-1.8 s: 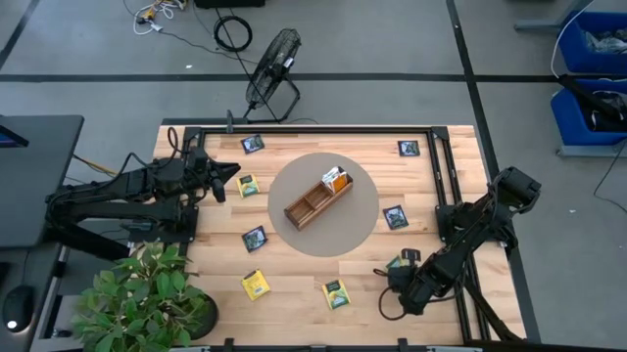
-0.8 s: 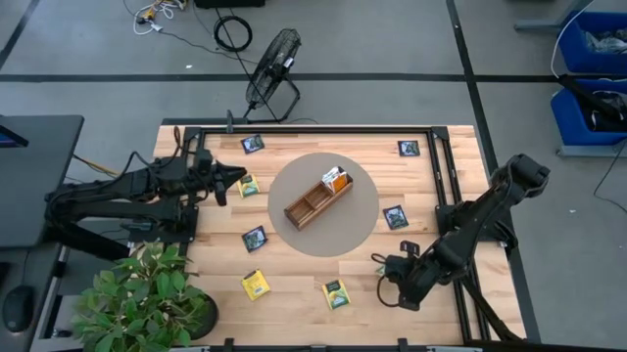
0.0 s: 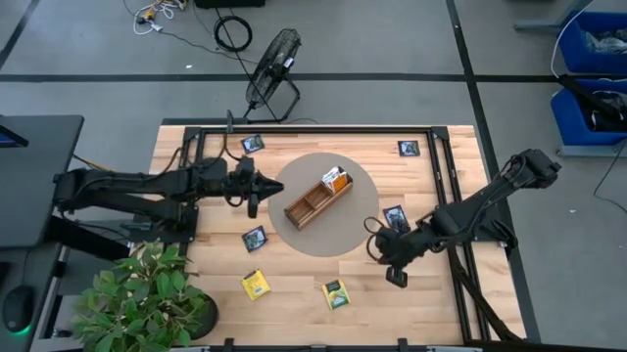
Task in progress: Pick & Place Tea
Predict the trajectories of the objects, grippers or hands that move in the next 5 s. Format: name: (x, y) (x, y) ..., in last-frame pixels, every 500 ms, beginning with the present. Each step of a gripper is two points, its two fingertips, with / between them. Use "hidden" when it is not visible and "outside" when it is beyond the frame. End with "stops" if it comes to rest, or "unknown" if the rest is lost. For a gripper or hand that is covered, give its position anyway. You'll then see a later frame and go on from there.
yellow-green tea packet: hidden hidden hidden hidden hidden hidden (347, 224) (348, 223) (349, 221) (351, 217) (356, 210)
robot's left gripper: (284, 185)/(284, 188) (311, 200)/(310, 209) (325, 217)/(323, 228) (331, 216)/(330, 227) (339, 219)/(338, 230) (338, 223)/(337, 231) (337, 223)/(337, 223) (337, 221)/(337, 222) (340, 220)/(340, 220) (340, 217)/(340, 220) (330, 204)/(330, 208)
robot's right gripper: (380, 263)/(380, 263) (369, 252)/(369, 252) (360, 236)/(360, 236) (354, 225)/(354, 225) (352, 225)/(352, 225) (349, 225)/(349, 225) (346, 223)/(346, 222) (358, 230)/(360, 218) (358, 226)/(360, 218) (359, 218)/(359, 218) (369, 212)/(369, 212)

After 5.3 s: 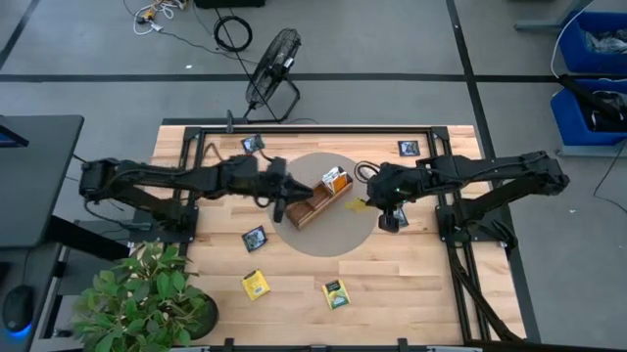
yellow-green tea packet: (358, 205) (343, 200) (329, 194) (321, 194) (317, 197) (312, 200) (313, 199) (315, 198) (317, 197) stops
robot's left gripper: (312, 191)/(312, 194) (278, 174)/(278, 177) (260, 169)/(261, 171) (246, 166)/(247, 168) stops
robot's right gripper: (367, 205)/(367, 205) (354, 196)/(354, 196) (338, 191)/(338, 191) (332, 186)/(332, 186) (328, 185)/(328, 185) (323, 189)/(323, 189) (325, 187)/(325, 187) (324, 185)/(324, 185) (327, 186)/(327, 186) (319, 183)/(318, 183) (319, 184)/(316, 179)

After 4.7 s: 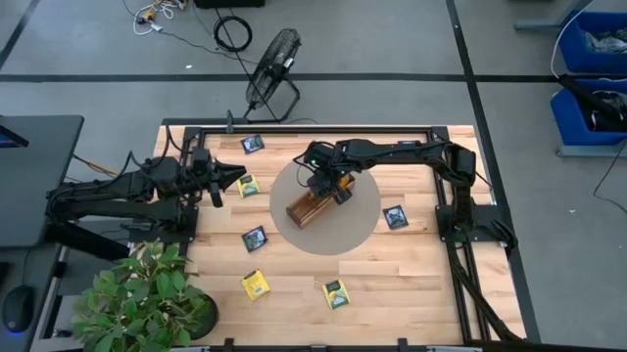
yellow-green tea packet: (336, 294) (336, 294) (336, 294) (336, 294) (336, 294) (336, 294) (336, 294) (336, 294) (333, 293) (334, 285) (330, 281)
robot's right gripper: (320, 185)/(318, 183) (315, 177)/(312, 170) (313, 190)/(310, 180) (324, 235)/(320, 226) (330, 275)/(327, 265) (337, 288)/(335, 274) (339, 290)/(337, 274) (337, 291)/(335, 277) (339, 284)/(339, 283) (335, 271)/(335, 271) (328, 267)/(328, 267)

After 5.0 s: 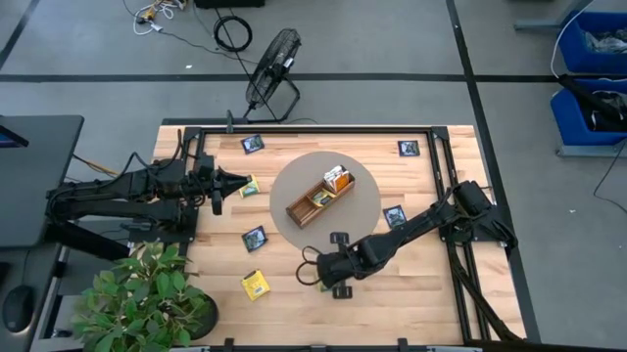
yellow-green tea packet: (330, 281) (328, 280) (327, 279) (328, 279) (329, 280) (327, 275) (324, 270) (324, 269) (324, 268) (324, 266) hidden
robot's right gripper: (328, 268)/(328, 268) (333, 263)/(332, 261) (329, 284)/(330, 267) (334, 282)/(336, 268) (337, 273)/(337, 273) (330, 263)/(330, 263) (323, 256)/(323, 256) (325, 272)/(325, 262) (329, 275)/(331, 257) (331, 268)/(331, 262) (323, 256)/(323, 256)

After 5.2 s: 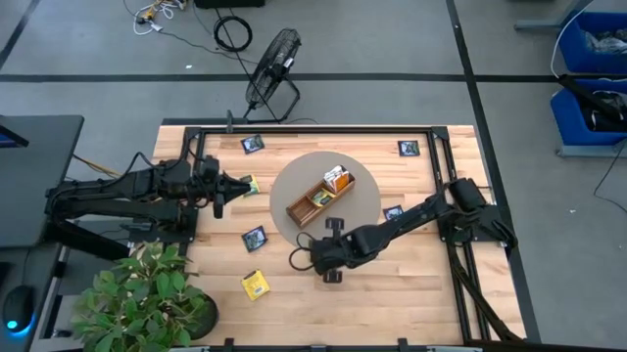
yellow-green tea packet: hidden (312, 241) (298, 229) (294, 227) (294, 227) (293, 227) (292, 225) (298, 197) (306, 184) (316, 188) (319, 194)
robot's left gripper: (250, 186)/(251, 188) (250, 198)/(250, 199) (262, 207)/(263, 207) (272, 212)/(275, 212) (282, 218)/(285, 218) (283, 220)/(283, 220) (283, 219)/(283, 219) (288, 192)/(288, 192) (298, 182)/(298, 182) (316, 185)/(316, 185) (315, 190)/(315, 190)
robot's right gripper: (321, 249)/(321, 249) (316, 234)/(316, 234) (299, 218)/(299, 218) (297, 220)/(297, 220) (296, 219)/(296, 219) (296, 220)/(296, 220) (302, 218)/(303, 214) (326, 233)/(331, 218) (346, 230)/(353, 218) (364, 221)/(372, 212) (368, 219)/(377, 209)

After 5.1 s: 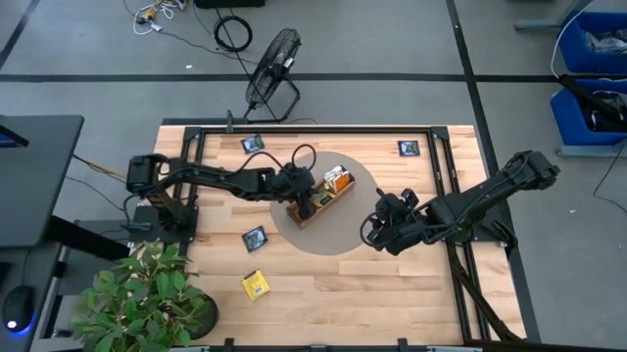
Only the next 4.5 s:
robot's left gripper: (315, 191)/(315, 191) (319, 198)/(319, 198) (318, 197)/(322, 206) (315, 193)/(319, 202) (298, 185)/(301, 194) (270, 186)/(272, 195) (243, 189)/(247, 194) (238, 189)/(244, 189) (239, 178)/(247, 178) (238, 179)/(252, 180)
robot's right gripper: (368, 218)/(377, 208) (369, 217)/(377, 207) (370, 215)/(378, 206) (368, 213)/(377, 203) (356, 219)/(363, 208) (342, 229)/(347, 217) (338, 231)/(344, 219) (339, 231)/(345, 219) stops

